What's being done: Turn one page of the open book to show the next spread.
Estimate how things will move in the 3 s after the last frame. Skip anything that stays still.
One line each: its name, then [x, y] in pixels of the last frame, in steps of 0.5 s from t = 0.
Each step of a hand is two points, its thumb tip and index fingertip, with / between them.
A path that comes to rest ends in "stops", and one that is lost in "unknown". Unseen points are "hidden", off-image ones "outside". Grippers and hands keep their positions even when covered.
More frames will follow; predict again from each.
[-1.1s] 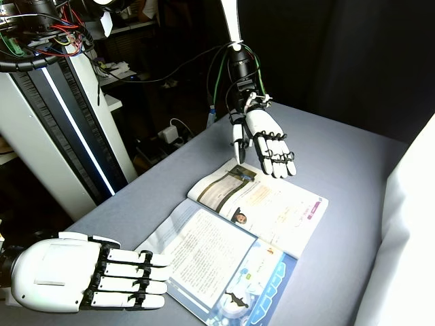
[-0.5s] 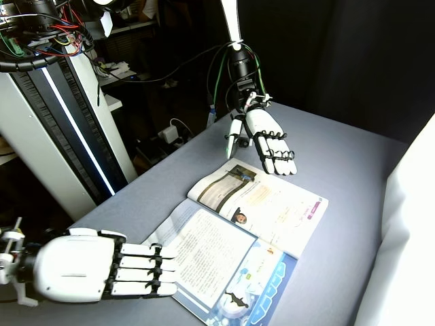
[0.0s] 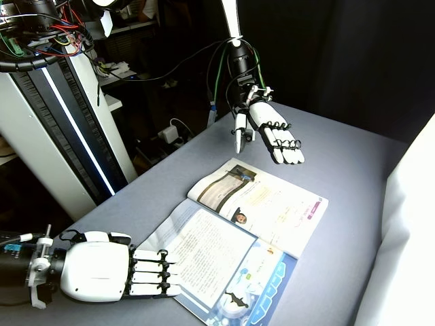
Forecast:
printed book page: [217, 265] [228, 258] [238, 232] [255, 205] [261, 203] stops
left robot hand: [130, 238]/[178, 259] [140, 234]/[189, 253] [164, 209]/[211, 220] [186, 181]/[230, 182] [187, 141]/[237, 130] [175, 144]/[223, 133] [163, 147]/[209, 135]
right robot hand: [238, 152]/[280, 162] [240, 150]/[282, 158] [253, 149]/[284, 156] [258, 145]/[282, 157] [250, 144]/[282, 157] [250, 144]/[283, 155] [251, 145]/[283, 153]

